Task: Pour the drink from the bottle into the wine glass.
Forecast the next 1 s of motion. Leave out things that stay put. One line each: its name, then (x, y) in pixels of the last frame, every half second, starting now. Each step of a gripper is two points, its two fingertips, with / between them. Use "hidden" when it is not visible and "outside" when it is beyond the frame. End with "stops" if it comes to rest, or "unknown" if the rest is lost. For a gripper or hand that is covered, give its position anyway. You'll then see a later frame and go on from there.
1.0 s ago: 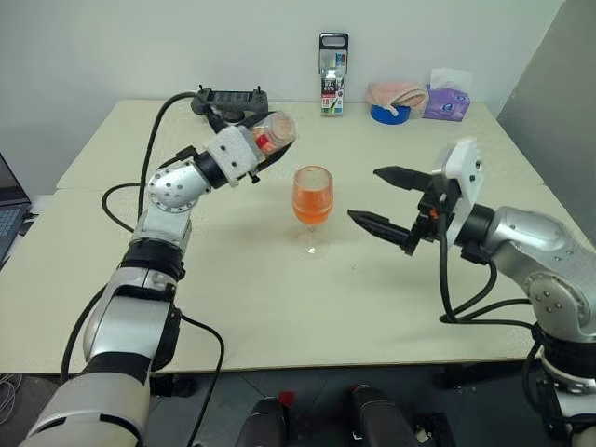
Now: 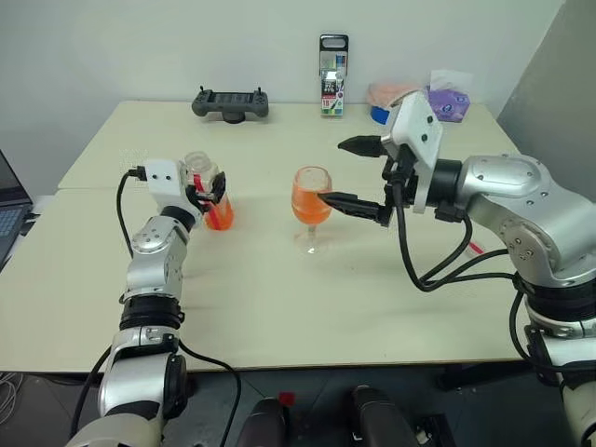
left gripper: (189, 170)/(223, 172) (177, 175)/(219, 183) (174, 177)/(215, 185)
right gripper: (338, 145)/(318, 195) (344, 154)/(326, 202) (350, 158)/(333, 205)

